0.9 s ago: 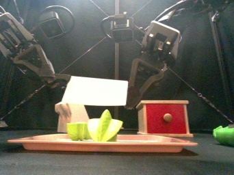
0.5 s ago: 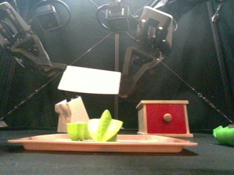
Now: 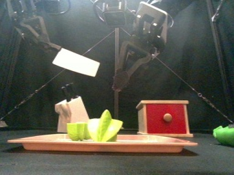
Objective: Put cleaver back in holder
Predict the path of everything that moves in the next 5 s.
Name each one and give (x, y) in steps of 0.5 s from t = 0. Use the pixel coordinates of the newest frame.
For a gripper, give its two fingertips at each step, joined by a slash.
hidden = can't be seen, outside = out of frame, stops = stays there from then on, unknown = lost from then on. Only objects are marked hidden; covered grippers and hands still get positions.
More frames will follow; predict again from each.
white cleaver with black handle: (72, 60) (65, 49) (53, 62) (48, 77) (49, 83) (49, 85) (49, 86) (49, 86) (51, 88) (53, 89) (54, 90)
left gripper: (49, 48)/(52, 46) (48, 36)/(50, 34) (40, 47)/(42, 45) (37, 62)/(40, 60) (38, 68)/(41, 67) (38, 70)/(41, 68) (38, 70)/(41, 69) (38, 71)/(41, 70) (39, 74)/(43, 73) (42, 75)/(46, 74) (44, 75)/(48, 74)
right gripper: (114, 90)/(118, 91) (107, 73)/(111, 75) (121, 72)/(124, 73) (128, 79)/(132, 80) (128, 81)/(132, 82) stops

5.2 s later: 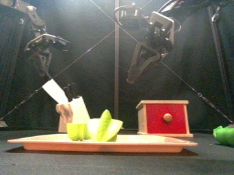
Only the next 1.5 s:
white cleaver with black handle: (54, 90) (59, 91) (64, 92) (68, 97)
wooden knife block: (73, 114) (75, 114) (78, 114) (80, 115)
left gripper: (44, 76)/(48, 74) (50, 77)/(54, 75) (56, 78)/(60, 77) (62, 83)/(66, 82)
right gripper: (128, 82)/(132, 83) (121, 81)/(124, 82) (114, 80)/(117, 81) (112, 91)/(116, 92)

